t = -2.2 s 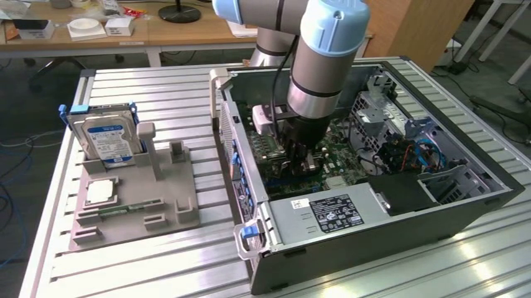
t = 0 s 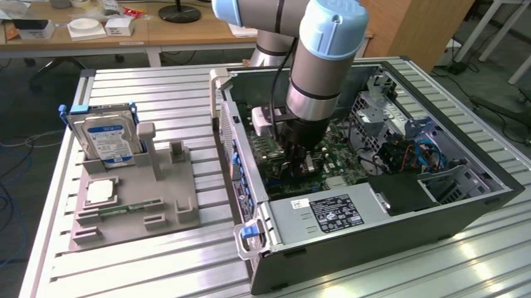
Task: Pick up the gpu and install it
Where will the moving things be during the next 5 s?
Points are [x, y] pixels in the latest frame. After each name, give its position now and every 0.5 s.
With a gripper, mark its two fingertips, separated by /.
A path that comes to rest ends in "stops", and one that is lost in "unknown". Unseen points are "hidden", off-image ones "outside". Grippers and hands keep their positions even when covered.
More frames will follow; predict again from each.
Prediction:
gripper: [288, 172]/[291, 178] [288, 168]/[292, 178] [290, 164]/[294, 174] [291, 159]/[295, 169] [291, 157]/[296, 167] [293, 161]/[294, 163] [293, 162]/[293, 162] [293, 162]/[293, 162] [293, 162]/[293, 162] [295, 162]/[295, 162] [301, 161]/[301, 161]

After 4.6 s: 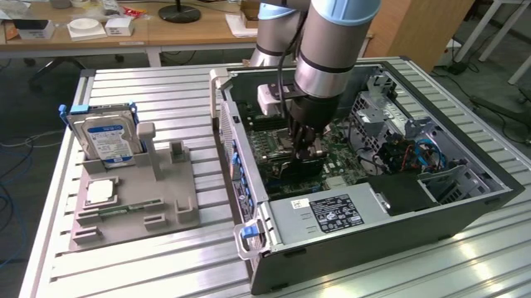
gripper: [296, 162]/[296, 162] [303, 161]/[303, 161] [306, 161]/[306, 161] [306, 161]/[306, 161] [306, 162]/[306, 162] [307, 158]/[307, 158] [304, 158]/[304, 158] [295, 159]/[295, 159] [288, 160]/[288, 160] [282, 161]/[282, 161] [279, 163]/[279, 163]

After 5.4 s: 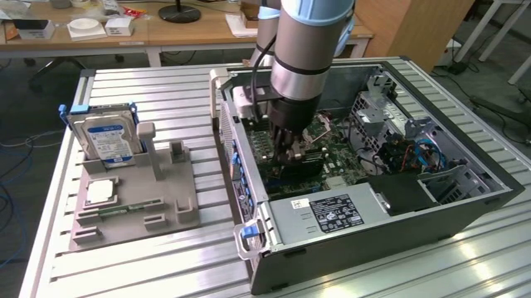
gripper: [278, 165]/[278, 165] [277, 165]/[277, 165] [277, 164]/[277, 164] [277, 164]/[277, 164] [277, 165]/[277, 165] [277, 163]/[277, 163] [277, 162]/[277, 162] [278, 159]/[278, 159] [277, 157]/[277, 157] [271, 157]/[271, 157] [266, 155]/[266, 155]

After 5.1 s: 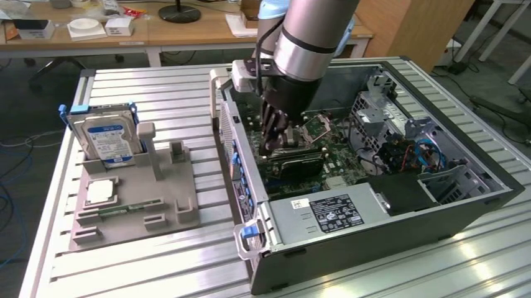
gripper: [265, 154]/[265, 154] [262, 153]/[262, 153] [258, 152]/[258, 152] [257, 151]/[257, 151] [258, 149]/[258, 149] [255, 149]/[255, 149] stops

